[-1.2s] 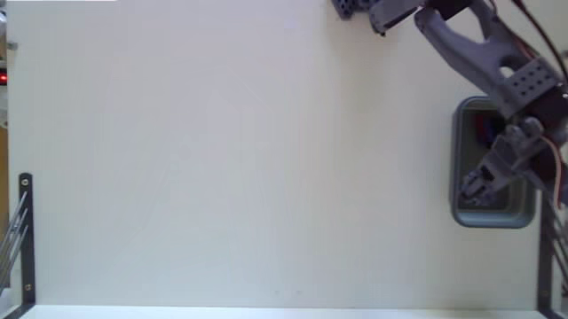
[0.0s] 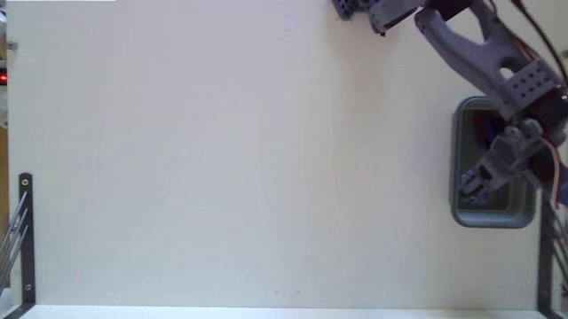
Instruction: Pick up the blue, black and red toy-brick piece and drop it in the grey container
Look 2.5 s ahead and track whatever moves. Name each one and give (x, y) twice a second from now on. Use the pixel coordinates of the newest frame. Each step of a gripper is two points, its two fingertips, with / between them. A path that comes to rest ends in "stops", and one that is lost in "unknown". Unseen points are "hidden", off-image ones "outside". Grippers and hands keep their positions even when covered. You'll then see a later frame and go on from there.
gripper: (524, 171)/(472, 104) (510, 171)/(462, 101) (477, 169)/(439, 95) (439, 160)/(416, 83) (408, 145)/(397, 69) (389, 133)/(387, 59)

